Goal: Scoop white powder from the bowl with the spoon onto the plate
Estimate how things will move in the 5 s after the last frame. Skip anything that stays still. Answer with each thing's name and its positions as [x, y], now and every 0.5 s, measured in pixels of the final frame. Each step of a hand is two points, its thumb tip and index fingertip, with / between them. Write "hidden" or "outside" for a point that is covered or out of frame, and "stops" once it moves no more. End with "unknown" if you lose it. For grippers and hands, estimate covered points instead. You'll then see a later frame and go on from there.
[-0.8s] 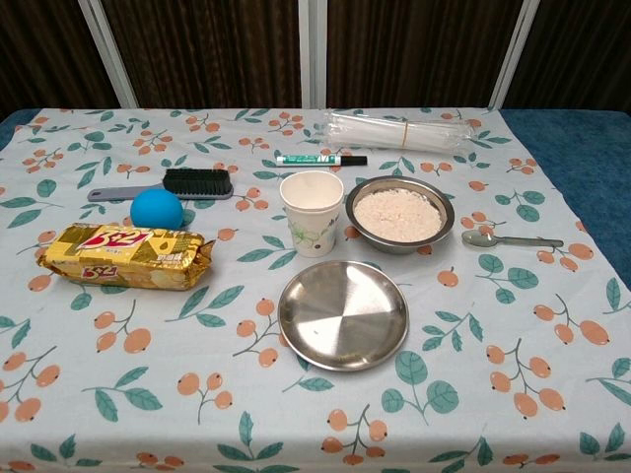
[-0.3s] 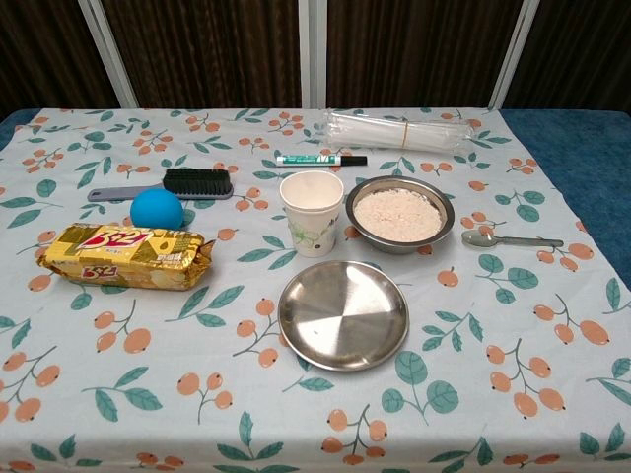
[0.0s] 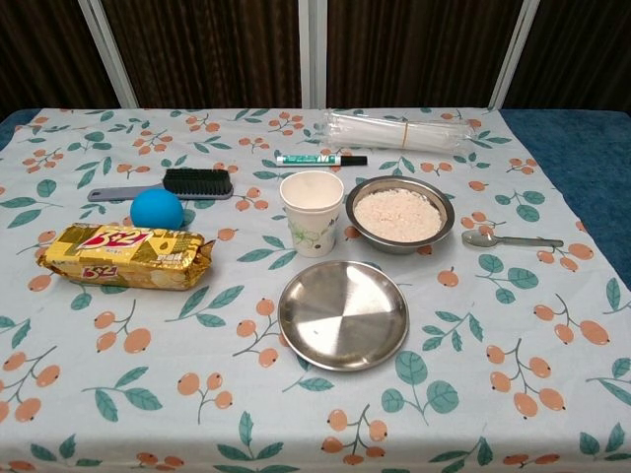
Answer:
translucent gray plastic spoon: [509, 240] [509, 240] [509, 240] [508, 240] [510, 236] [506, 209] [462, 168] [434, 195] [408, 193] [427, 186] [411, 131]
right robot hand: outside outside [528, 246]/[520, 230] [523, 250]/[516, 236] [526, 246]/[520, 235] [527, 213]/[520, 205] [485, 163]/[475, 158] [457, 186]/[446, 183] [429, 183]/[420, 180] [450, 181]/[439, 176] [435, 129]/[425, 121]

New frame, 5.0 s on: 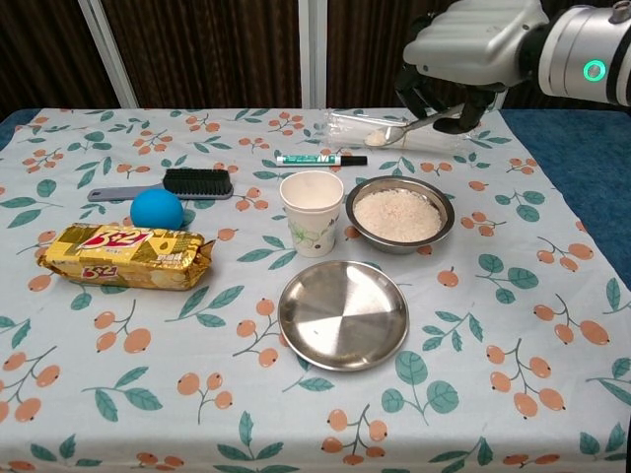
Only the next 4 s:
translucent gray plastic spoon: [410, 127] [347, 155] [327, 167] [321, 155] [342, 144] [355, 147] [347, 212] [342, 291] [341, 310]
right robot hand: [434, 125]/[424, 117] [372, 144]/[362, 140] [343, 148]/[331, 146] [333, 131]/[320, 130] [360, 122]/[346, 119] [379, 127]/[364, 124] [377, 200]/[364, 193] [365, 280]/[353, 273] [380, 265]/[336, 243]

